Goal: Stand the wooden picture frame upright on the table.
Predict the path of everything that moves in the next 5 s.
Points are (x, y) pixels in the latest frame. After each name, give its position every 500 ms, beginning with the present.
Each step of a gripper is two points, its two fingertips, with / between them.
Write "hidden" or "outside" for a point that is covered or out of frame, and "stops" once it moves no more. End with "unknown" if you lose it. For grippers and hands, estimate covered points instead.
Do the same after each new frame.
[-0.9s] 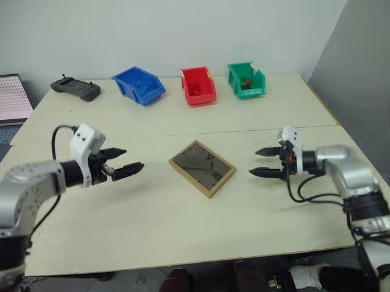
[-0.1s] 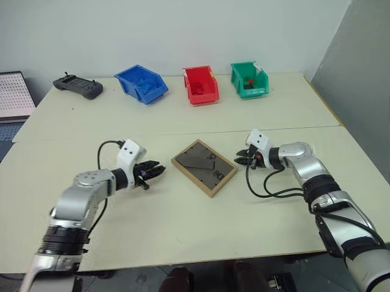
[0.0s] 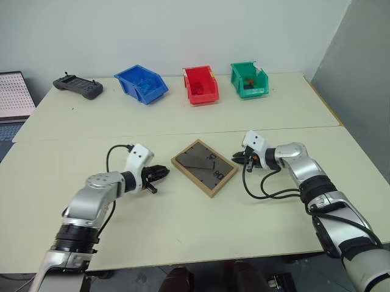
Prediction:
wooden picture frame: (204, 168) (200, 174) (198, 176) (199, 171) (202, 159) (205, 147) (200, 136) (195, 141) (193, 148) (199, 157) (205, 162)
left gripper: (170, 171)/(166, 167) (164, 174)/(162, 172) (171, 183)/(170, 182) (183, 189)/(182, 189) (190, 178)/(188, 179) (196, 167)/(194, 170) (194, 158)/(191, 161) (188, 161)/(186, 165) (188, 170)/(186, 174) (195, 181)/(192, 185) (199, 186)/(197, 190)
right gripper: (231, 159)/(233, 156) (228, 167)/(230, 164) (222, 169)/(223, 167) (216, 163)/(217, 160) (212, 145)/(214, 141) (209, 128)/(211, 123) (203, 126)/(207, 120) (226, 130)/(232, 113) (224, 129)/(226, 131) (213, 130)/(215, 145) (212, 131)/(215, 141)

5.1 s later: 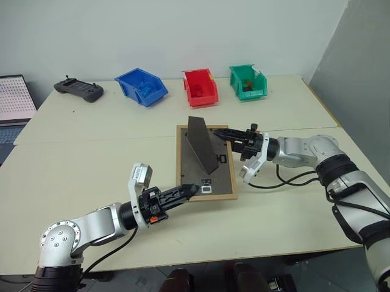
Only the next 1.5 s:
wooden picture frame: (206, 162) (199, 159) (182, 125) (188, 137)
left gripper: (200, 186)/(197, 190) (153, 142)/(151, 144) (171, 172)/(147, 164) (170, 173)/(147, 164)
right gripper: (213, 131)/(216, 139) (211, 136)/(216, 150) (188, 153)/(191, 147) (193, 165)/(197, 157)

